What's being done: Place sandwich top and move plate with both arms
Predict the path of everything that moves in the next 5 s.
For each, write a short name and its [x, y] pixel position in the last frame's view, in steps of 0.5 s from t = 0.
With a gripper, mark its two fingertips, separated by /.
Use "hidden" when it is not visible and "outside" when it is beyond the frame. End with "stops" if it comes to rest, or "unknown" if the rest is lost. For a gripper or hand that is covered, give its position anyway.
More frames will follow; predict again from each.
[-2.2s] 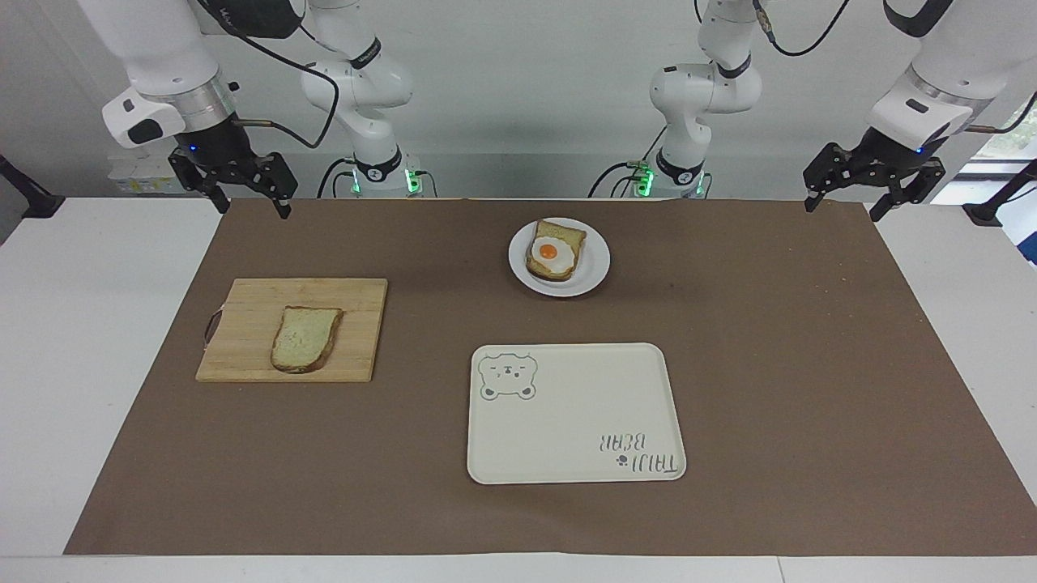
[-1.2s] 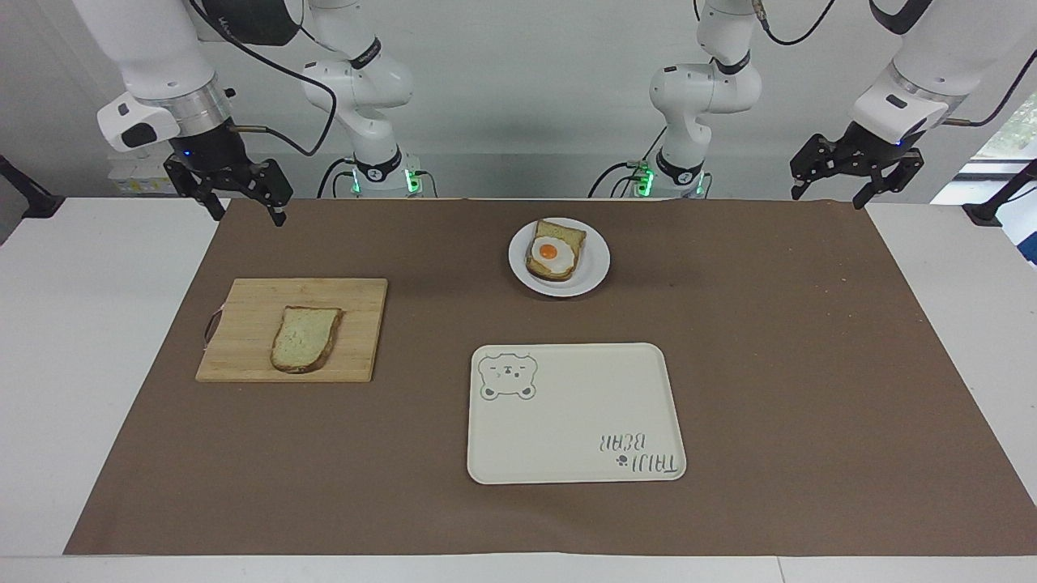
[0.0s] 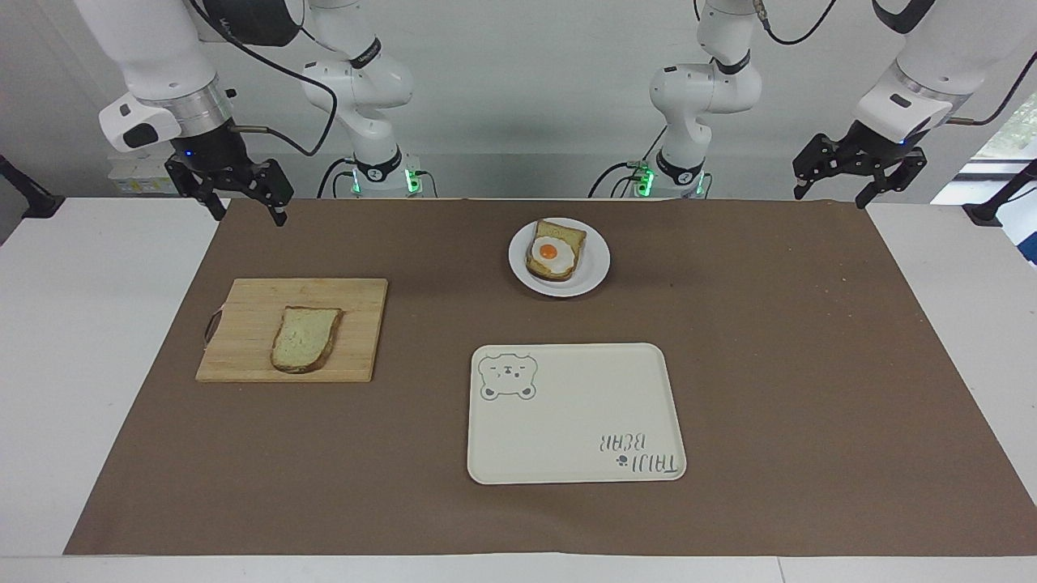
robot's right gripper: [223, 216]/[280, 222] [222, 216]/[279, 222] [222, 216]/[279, 222] [220, 215]/[276, 221] [220, 214]/[276, 220] [206, 231]/[264, 234] [202, 287]/[259, 286] [209, 339]/[262, 335] [229, 342]/[277, 339] [244, 343]/[290, 338] [256, 344]/[301, 340]

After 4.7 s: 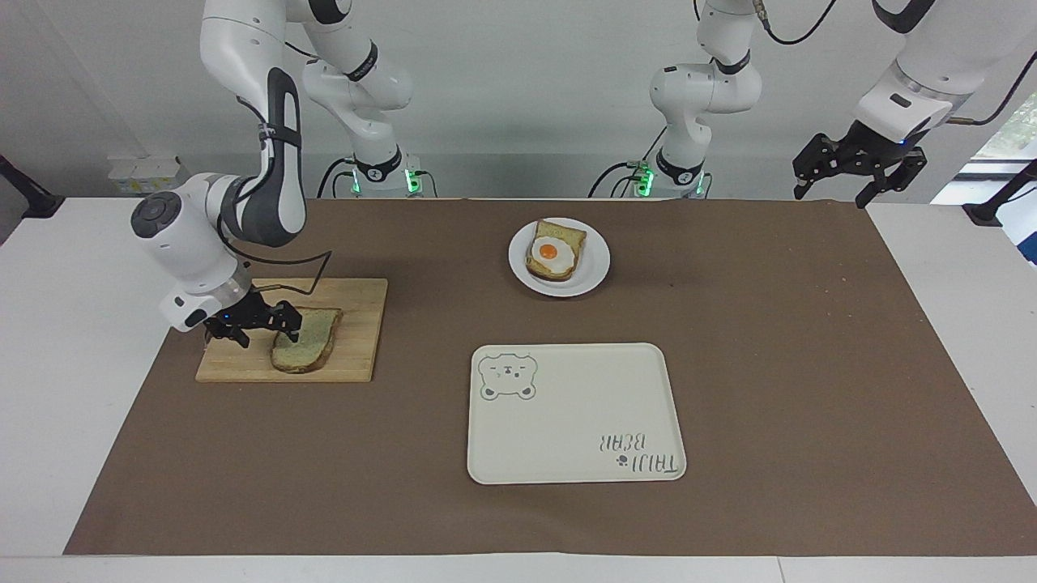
plain bread slice: [306, 338] [306, 338] [306, 338] [306, 339] [304, 339] [305, 326] [339, 306] [367, 293] [410, 282] [462, 281] [523, 277]
robot's right gripper: [248, 344]/[294, 339] [258, 344]/[302, 340] [274, 346]/[297, 344] [278, 345]/[283, 345] [276, 345]/[278, 344] [278, 330]/[279, 330] [313, 310]/[314, 309] [339, 300]/[340, 300] [386, 288]/[387, 287] [443, 286]/[445, 285] [504, 279]/[506, 278]

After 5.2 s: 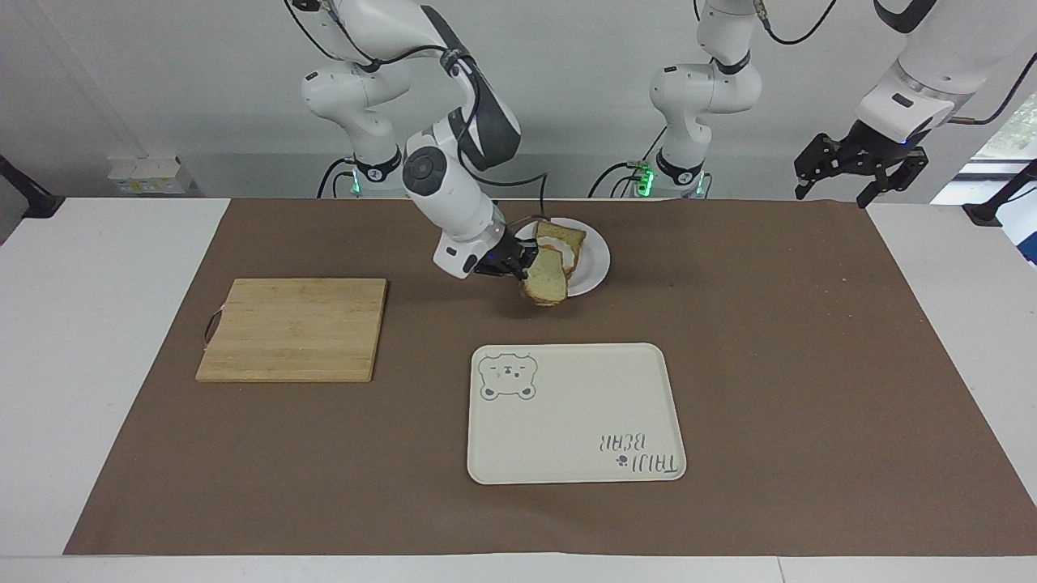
plain bread slice: [543, 275] [575, 259] [579, 255] [562, 260] stops
robot's left gripper: [802, 195]/[859, 202] [802, 195]/[859, 202] [799, 196]/[856, 203] [795, 196]/[852, 204] [792, 196]/[849, 204] [787, 195]/[844, 204] [780, 194]/[836, 205] [722, 204]/[765, 225] [663, 223]/[693, 248] [641, 238]/[662, 264] [624, 244]/[640, 265]
robot's right gripper: [521, 276]/[523, 276] [558, 256]/[560, 255] [558, 253]/[560, 252] [540, 262]/[542, 261] [525, 269]/[541, 266] [473, 274]/[516, 268] [398, 271]/[444, 271] [317, 268]/[363, 275] [265, 242]/[319, 245] [250, 231]/[307, 235] [219, 214]/[278, 221]

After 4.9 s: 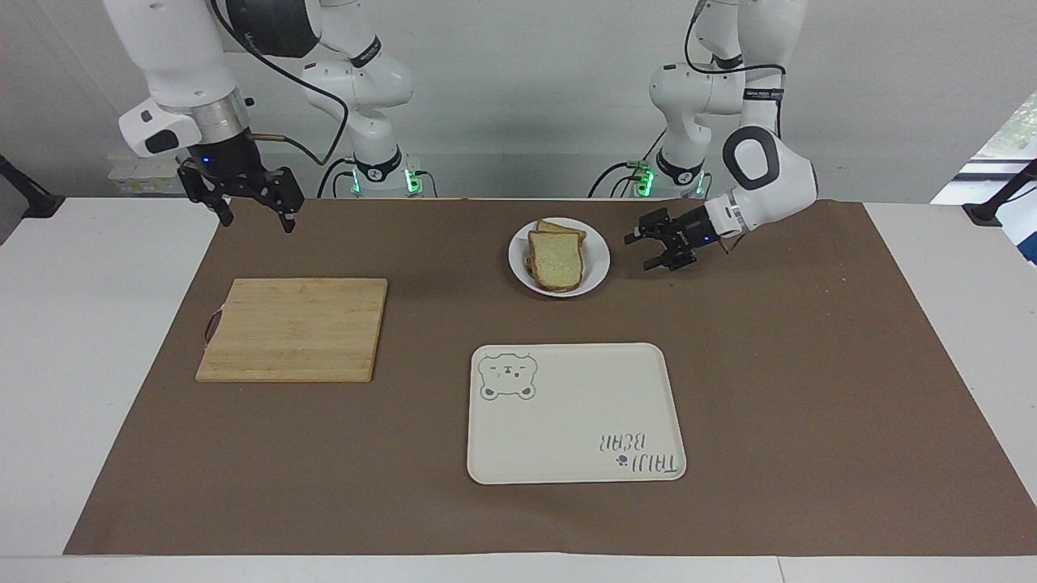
plain bread slice: [556, 261] [556, 261] [556, 261] [548, 258] [549, 263] [585, 296] [622, 352] [607, 398] [584, 412] stops
round white plate: [559, 258] [559, 258] [559, 258] [552, 255] [554, 258] [590, 292] [625, 349] [612, 391] [589, 404] stops
bread slice with fried egg: [556, 251] [556, 251] [556, 251] [548, 248] [552, 253] [585, 286] [619, 341] [604, 383] [583, 396] stops
robot's left gripper: [627, 243]/[645, 268] [609, 247]/[623, 264] [596, 253]/[607, 266] [588, 255]/[591, 258] [588, 256]/[589, 258] [627, 286]/[627, 287] [677, 342]/[678, 343] [662, 388]/[663, 388] [636, 402]/[637, 402] [633, 385]/[648, 394] [686, 367]/[723, 376]
robot's right gripper: [233, 223]/[290, 229] [210, 206]/[271, 213] [228, 214]/[286, 219] [237, 209]/[294, 213] stops

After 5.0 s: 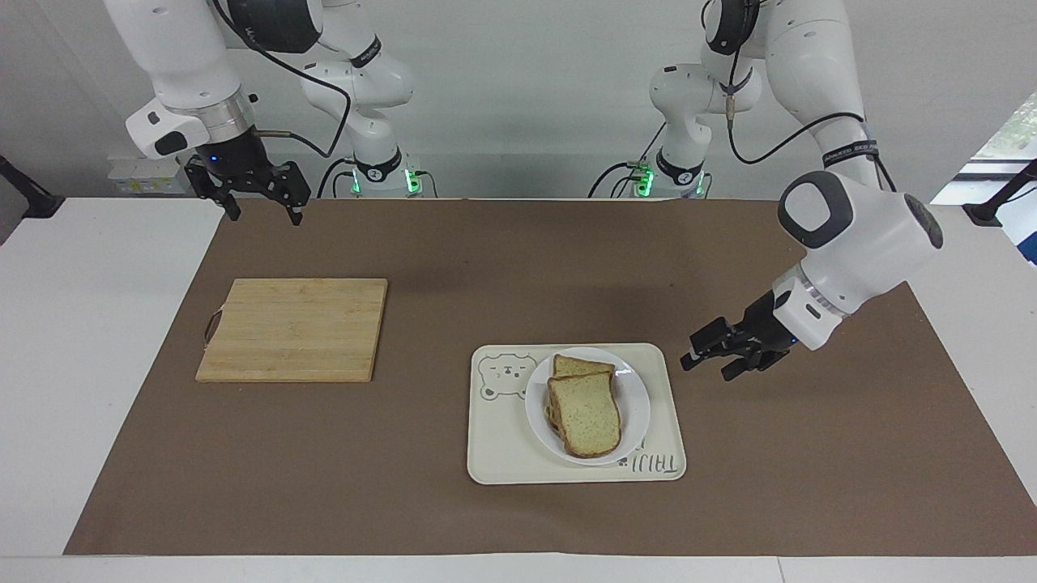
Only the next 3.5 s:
robot's left gripper: [688, 365]/[726, 374] [751, 277]/[806, 288] [781, 220]/[839, 230] [795, 202]/[855, 206] [791, 196]/[849, 201] stops

